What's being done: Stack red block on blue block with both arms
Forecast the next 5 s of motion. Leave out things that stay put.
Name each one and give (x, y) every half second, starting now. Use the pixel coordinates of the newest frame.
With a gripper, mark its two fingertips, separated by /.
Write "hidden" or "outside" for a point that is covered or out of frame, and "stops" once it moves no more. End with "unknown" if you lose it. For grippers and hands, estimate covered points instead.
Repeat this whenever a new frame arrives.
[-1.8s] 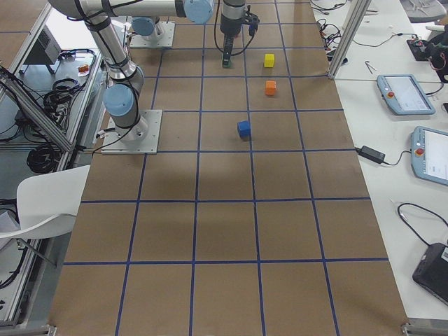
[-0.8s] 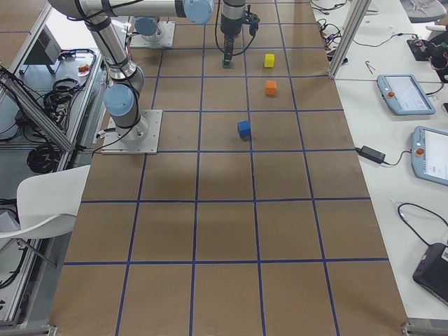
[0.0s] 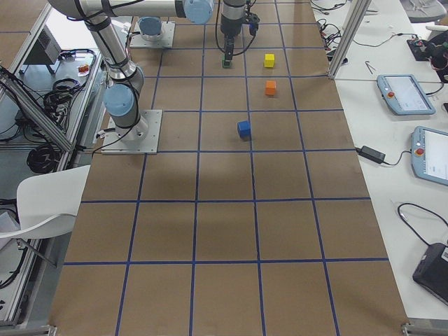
red block: hidden hidden hidden (244, 48) (244, 69) (245, 72) stops
left gripper: (227, 66)/(227, 61) (227, 66)/(227, 61) (228, 67)/(228, 62) (228, 69)/(228, 63) (228, 69)/(228, 64) (228, 69)/(228, 64) (229, 69)/(229, 64) (229, 70)/(229, 64) (230, 70)/(230, 64) (232, 71)/(232, 65) (237, 70)/(237, 65)
right gripper: (236, 32)/(236, 26) (236, 35)/(236, 30) (240, 42)/(240, 38) (244, 50)/(244, 45) (244, 71)/(244, 66) outside outside outside outside outside outside

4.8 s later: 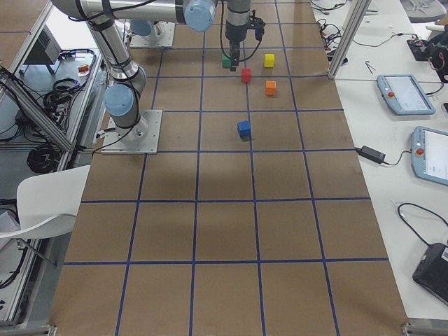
red block: (246, 75) (246, 75) (246, 75) (246, 75) (246, 75) (246, 75) (246, 75) (249, 74) (253, 72) (249, 89) (244, 110)
left gripper: (233, 71)/(233, 66) (243, 69)/(243, 64) (252, 67)/(252, 61) (252, 70)/(252, 64) (250, 74)/(249, 69) (249, 77)/(248, 71) (249, 79)/(247, 73) (252, 78)/(251, 72) (255, 76)/(254, 70) (253, 92)/(251, 87) (249, 114)/(247, 107)

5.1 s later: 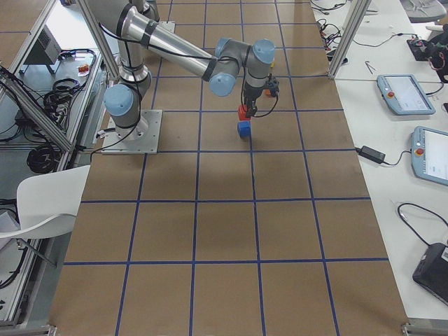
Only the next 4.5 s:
red block: (244, 113) (244, 116) (244, 120) stops
left gripper: (249, 116)/(246, 110) (248, 120)/(246, 113) (248, 123)/(246, 116) (248, 125)/(246, 118) (248, 126)/(246, 118) (246, 118)/(244, 110) (242, 105)/(242, 98) (239, 93)/(239, 86) (236, 82)/(236, 76) (233, 71)/(233, 65)

